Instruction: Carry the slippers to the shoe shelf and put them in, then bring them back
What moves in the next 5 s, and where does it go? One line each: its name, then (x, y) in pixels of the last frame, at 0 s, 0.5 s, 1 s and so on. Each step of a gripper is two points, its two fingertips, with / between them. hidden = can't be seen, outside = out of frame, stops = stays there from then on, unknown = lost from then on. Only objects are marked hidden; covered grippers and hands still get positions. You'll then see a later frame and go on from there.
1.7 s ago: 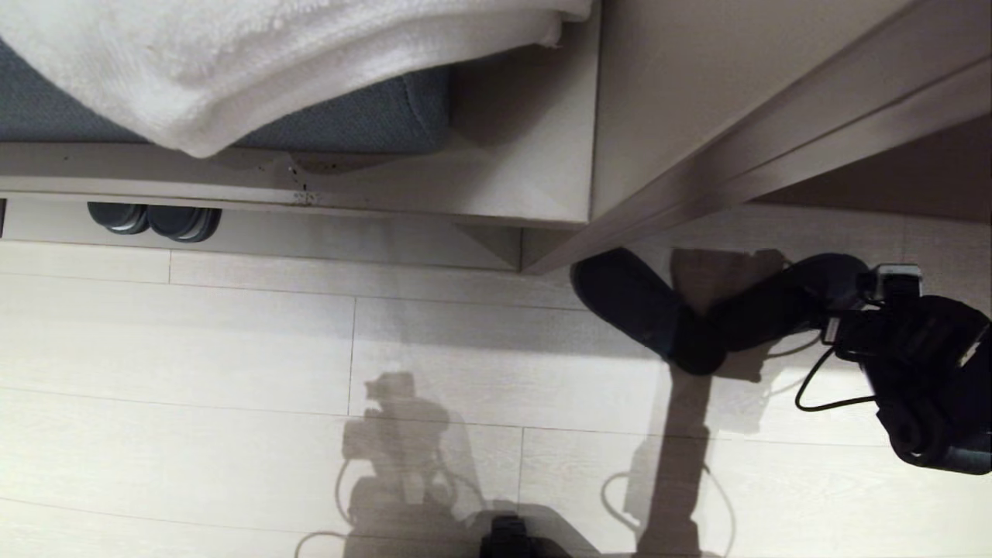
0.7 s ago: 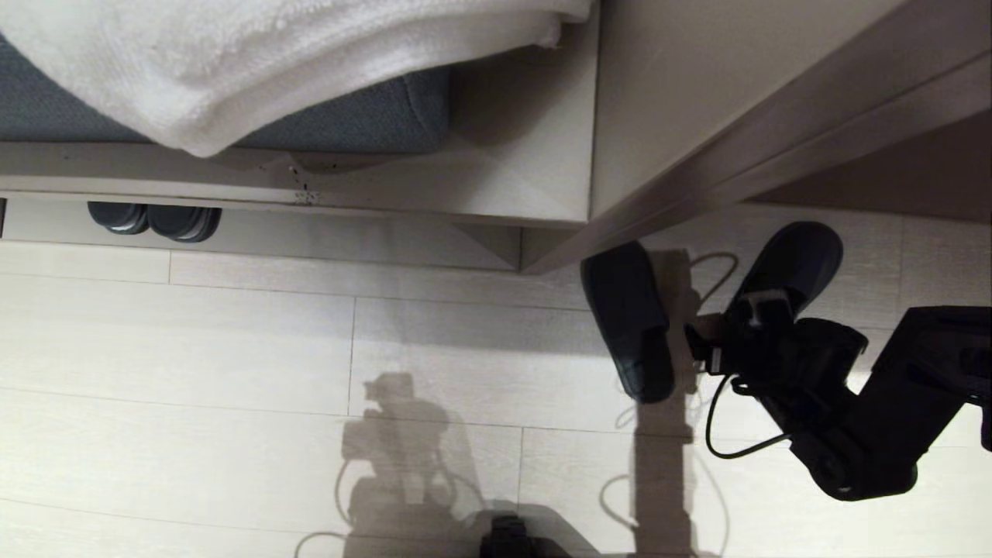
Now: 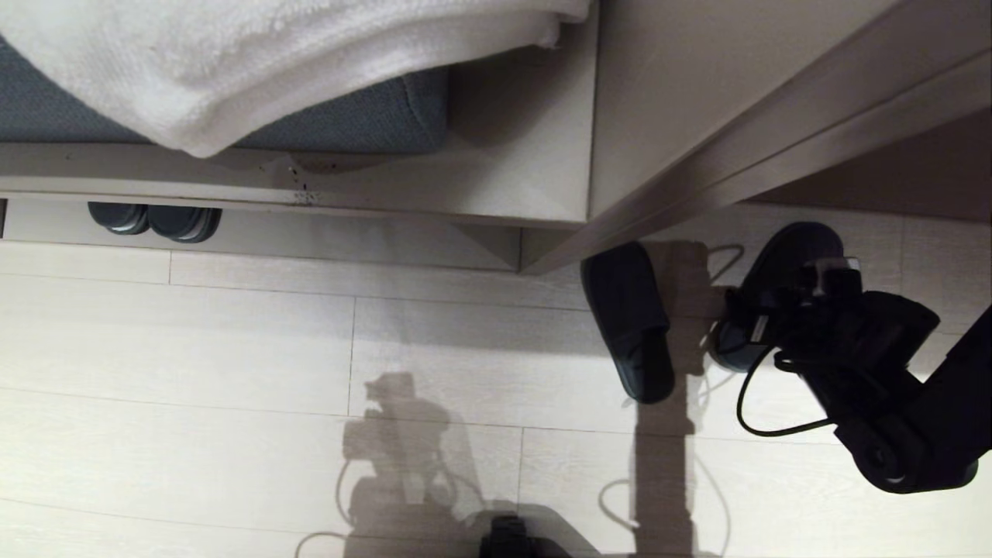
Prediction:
black slipper: (778, 295) (778, 295) (778, 295) (778, 295) (770, 298) (755, 303) (728, 307) (697, 310) stops
robot's right gripper: (729, 294)/(805, 295) (723, 288)/(794, 297) (719, 269)/(786, 282) (715, 264)/(781, 278) (738, 264)/(771, 271) (756, 278)/(757, 279) (701, 294)/(703, 294) (676, 295)/(678, 294) (687, 296)/(689, 296) (679, 305)/(680, 304) (664, 308)/(693, 295)

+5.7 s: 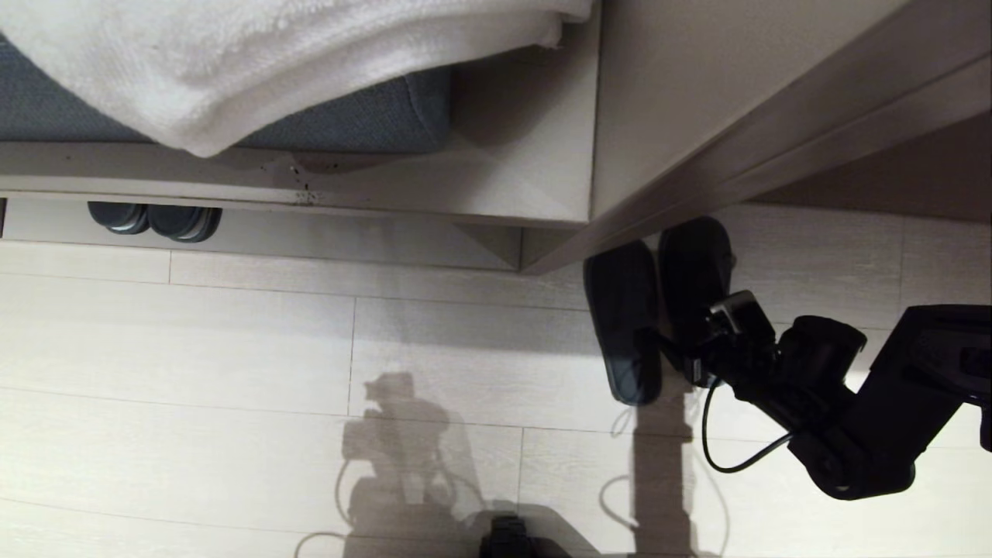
black slipper: (623, 321) (623, 321) (623, 321) (623, 321) (623, 321) (622, 323) (616, 332) (607, 351) (599, 371) (594, 390) (589, 410)
black slipper: (696, 301) (696, 301) (696, 301) (696, 301) (696, 301) (694, 303) (683, 315) (668, 335) (657, 354) (648, 376) (641, 396)
robot's right gripper: (656, 337)/(704, 313) (678, 365)/(731, 338) (768, 340)/(771, 339) (916, 329)/(919, 328) outside outside outside stops

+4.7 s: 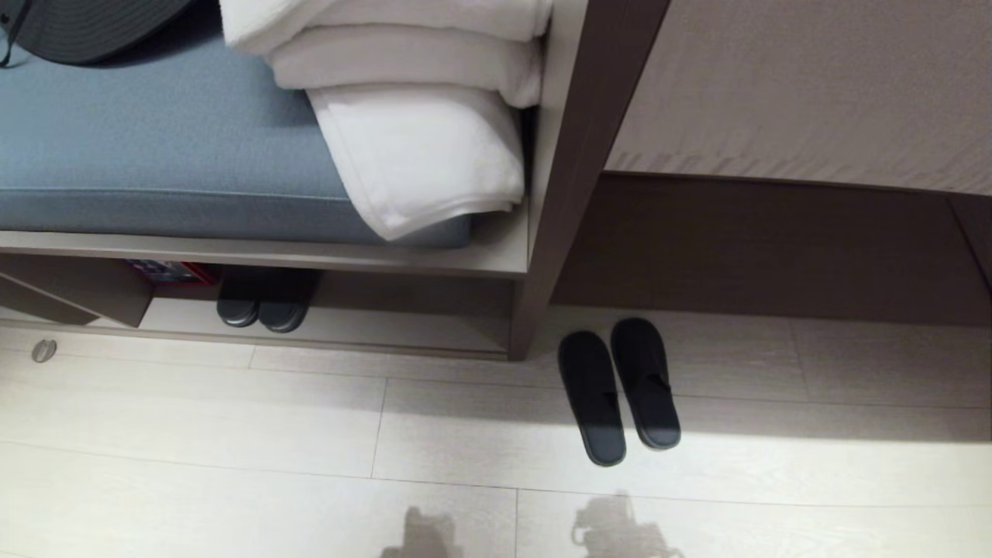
black slipper: (592, 397) (588, 417) (585, 438) (583, 460) (580, 482) (579, 504) (584, 517) (599, 518) (623, 519) (662, 517) (701, 515)
black slipper: (645, 383) (639, 403) (634, 424) (630, 446) (627, 467) (626, 489) (630, 503) (643, 503) (666, 503) (705, 502) (741, 501)

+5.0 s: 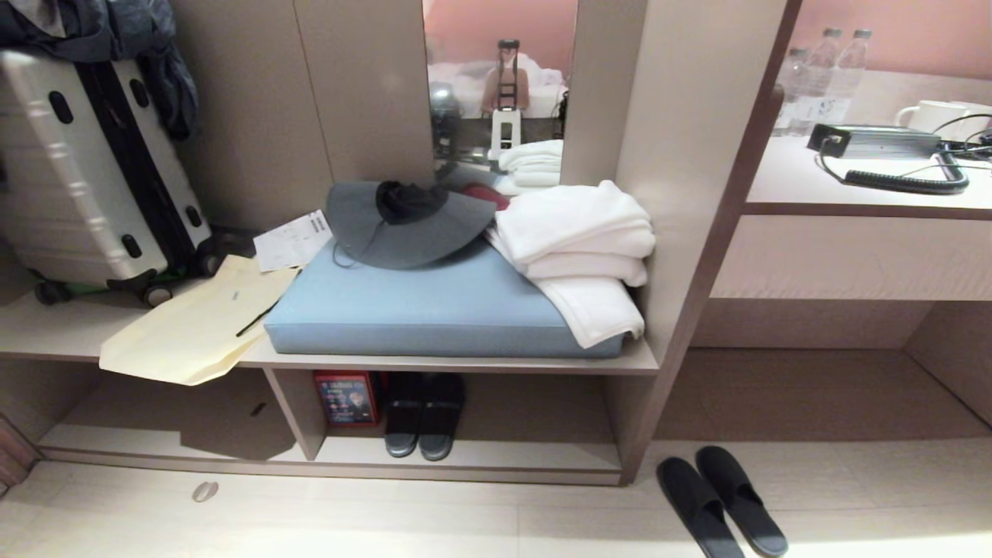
black slipper: (701, 515) (739, 511) (773, 507) (771, 499) (761, 482) (742, 450) (722, 418) (707, 394) (694, 372) (688, 361) (685, 357)
black slipper: (741, 501) (776, 496) (809, 493) (805, 484) (795, 467) (774, 437) (753, 408) (737, 386) (723, 365) (716, 354) (713, 350)

